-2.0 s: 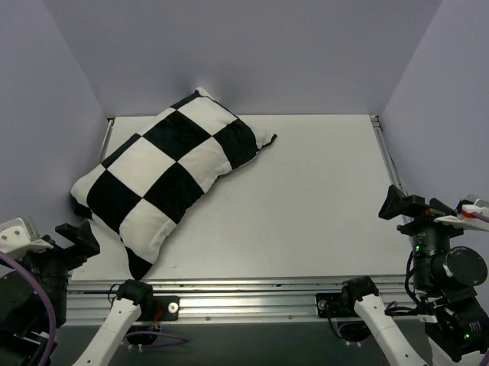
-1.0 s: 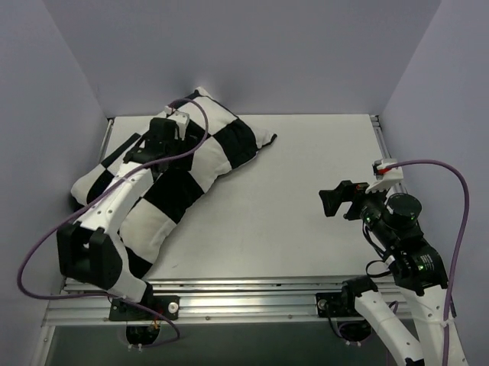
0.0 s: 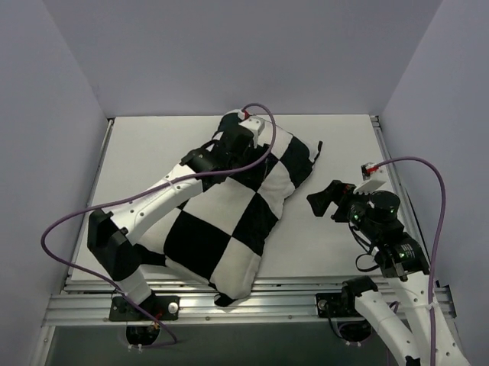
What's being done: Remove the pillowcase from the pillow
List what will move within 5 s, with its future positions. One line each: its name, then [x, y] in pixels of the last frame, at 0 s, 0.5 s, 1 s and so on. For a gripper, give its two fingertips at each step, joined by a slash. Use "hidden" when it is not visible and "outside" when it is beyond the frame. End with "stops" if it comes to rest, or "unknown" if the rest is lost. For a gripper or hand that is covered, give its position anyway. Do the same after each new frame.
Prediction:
black and white checkered pillowcase: [230, 204] [228, 204] [225, 207] [242, 207] [269, 206] [251, 213] [245, 217] [248, 211] [251, 199] [249, 198] [247, 199]
robot's left gripper: [240, 164]/[264, 171] [182, 170]/[206, 170] [184, 194]/[203, 191] [213, 188]/[230, 185] [236, 200]/[253, 196] [186, 205]/[207, 198] [185, 158]/[208, 155] [215, 146]/[226, 145] [200, 160]/[200, 160] [217, 216]/[217, 216] [181, 187]/[207, 184]
robot's right gripper: [308, 196]/[333, 198] [286, 199]/[303, 210] [248, 202]/[256, 206] [263, 177]/[265, 177] [257, 171]/[260, 170] [212, 168]/[239, 157] [232, 215]/[260, 201] [251, 247]/[259, 244] [292, 204]/[294, 204] [299, 156]/[301, 156] [281, 155]/[307, 154]

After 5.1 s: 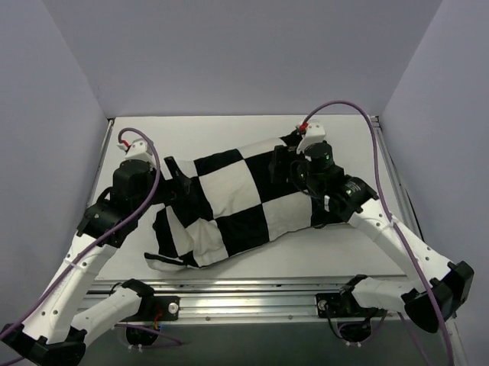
black and white checkered pillowcase: [246, 199] [258, 192] [278, 183] [289, 181] stops
robot's left gripper: [163, 186]/[189, 180] [168, 210]/[189, 203] [218, 204]/[237, 200] [198, 197]/[220, 193] [214, 221]/[232, 217] [223, 218]/[223, 218] [203, 209]/[203, 209] [193, 203]/[214, 197] [223, 184]/[247, 183] [209, 195]/[209, 195] [208, 219]/[208, 219]
robot's right gripper: [270, 165]/[298, 161] [262, 204]/[277, 201] [312, 190]/[315, 190] [264, 185]/[293, 176] [230, 209]/[255, 193] [250, 201]/[257, 197] [291, 186]/[293, 186] [273, 194]/[275, 194] [271, 194]/[272, 194] [275, 194]/[277, 194] [278, 194]/[279, 195]

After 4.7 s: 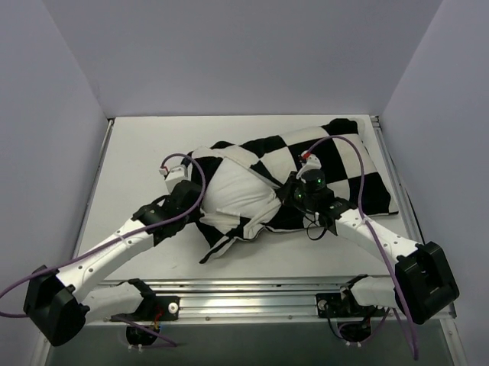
black and white checkered pillowcase: [290, 181] [289, 181] [289, 181] [289, 181] [289, 181] [288, 179] [287, 167] [285, 168] [284, 173] stops
white pillow: [287, 181] [289, 179] [290, 177] [290, 177] [291, 177] [292, 175] [293, 165] [293, 166] stops
robot's left gripper: [195, 209]/[195, 209] [219, 219]/[219, 219] [226, 218]/[226, 218] [227, 219]/[227, 219] [227, 221]/[227, 221] [235, 220]/[235, 220] [237, 219]/[237, 219] [242, 223]/[242, 223] [245, 229]/[245, 229] stops
robot's right gripper: [278, 192]/[279, 192] [272, 197]/[280, 197] [239, 194]/[261, 188] [240, 212]/[269, 207] [236, 217]/[264, 212] [240, 209]/[243, 208] [252, 185]/[255, 185] [265, 132]/[267, 133] [257, 137]/[259, 137] [255, 202]/[265, 201] [271, 234]/[282, 232]

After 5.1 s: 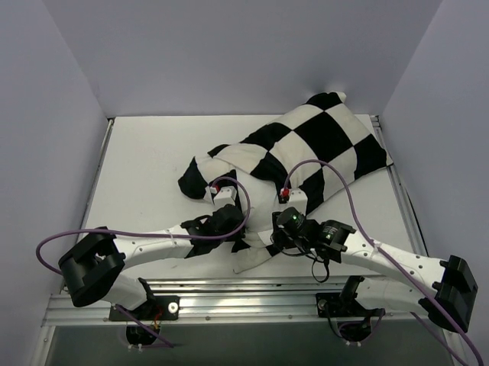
black and white checkered pillowcase: [284, 172] [284, 172] [284, 172] [284, 172] [284, 172] [287, 162] [292, 159] [298, 161] [300, 172] [306, 177] [308, 178]
white pillow: [295, 169] [295, 169] [295, 169] [295, 169] [295, 169] [296, 159] [301, 153] [307, 155] [305, 169] [307, 179] [307, 178]
robot's left gripper: [243, 228]/[243, 228] [245, 228]/[245, 228] [245, 228]/[245, 228] [245, 229]/[245, 229] [246, 230]/[246, 230] [252, 223]/[252, 223] [256, 215]/[256, 215] [249, 213]/[249, 213] [236, 204]/[236, 204] [218, 214]/[238, 211] [222, 186]/[239, 187]
robot's right gripper: [273, 237]/[286, 235] [256, 205]/[278, 202] [251, 210]/[274, 206] [254, 227]/[281, 222] [260, 221]/[266, 220] [260, 198]/[263, 198] [262, 184]/[265, 184] [271, 170]/[274, 171] [285, 205]/[287, 205] [283, 231]/[285, 231] [279, 228]/[282, 227]

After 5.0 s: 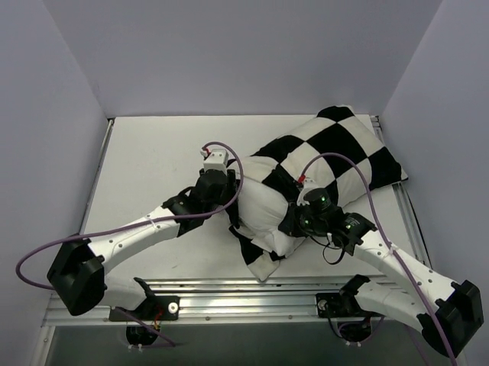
black and white checkered pillowcase: [309, 178] [306, 176] [306, 176] [306, 176] [307, 176] [308, 175] [310, 175] [312, 177] [300, 181] [282, 180] [282, 180]
white pillow: [307, 178] [304, 175] [304, 176] [304, 177] [305, 177] [308, 175] [308, 176] [307, 179] [290, 186] [249, 193] [246, 190]
robot's left gripper: [222, 186]/[236, 187] [204, 188]/[204, 188] [208, 196]/[219, 193] [197, 185]/[216, 180] [251, 212]/[270, 211] [260, 210]/[278, 206] [251, 206]/[270, 199] [253, 196]/[253, 196] [235, 200]/[235, 200] [192, 203]/[192, 203] [196, 197]/[196, 197]
robot's right gripper: [280, 227]/[282, 227] [299, 217]/[301, 217] [293, 222]/[296, 222] [280, 206]/[305, 203] [286, 204]/[313, 203] [283, 205]/[305, 205] [276, 206]/[279, 206] [273, 206]/[291, 204] [283, 199]/[288, 199] [307, 179]/[309, 180] [288, 187]/[305, 188]

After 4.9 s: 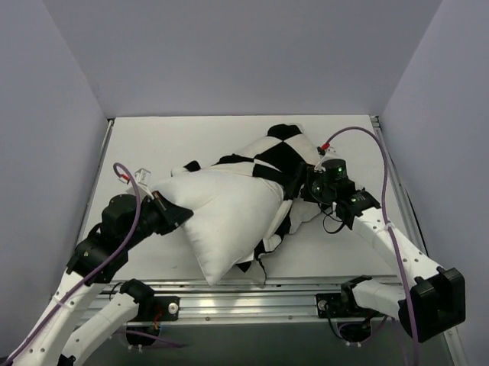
black and white checkered pillowcase: [277, 185] [296, 167] [304, 160] [280, 158] [279, 160] [282, 162] [283, 162] [284, 162] [286, 162] [300, 178] [315, 194]
white pillow: [240, 198] [261, 169] [274, 162] [256, 170] [254, 185] [259, 195] [255, 197] [257, 197] [258, 198] [253, 207] [248, 214]
robot's left gripper: [192, 210]/[192, 210] [210, 152]/[210, 152] [224, 150]/[224, 150] [197, 170]/[197, 170] [196, 215]/[196, 215] [205, 242]/[224, 237] [172, 192]/[195, 185] [201, 202]/[201, 202] [202, 203]/[202, 203] [196, 205]/[196, 205] [176, 209]/[176, 209]
robot's right gripper: [287, 187]/[301, 189] [286, 200]/[304, 198] [262, 216]/[279, 214] [303, 193]/[305, 193] [303, 197]/[313, 201] [299, 174]/[322, 172] [281, 182]/[303, 177] [231, 168]/[251, 154] [208, 190]/[222, 172] [237, 164]/[238, 162] [306, 142]/[308, 142]

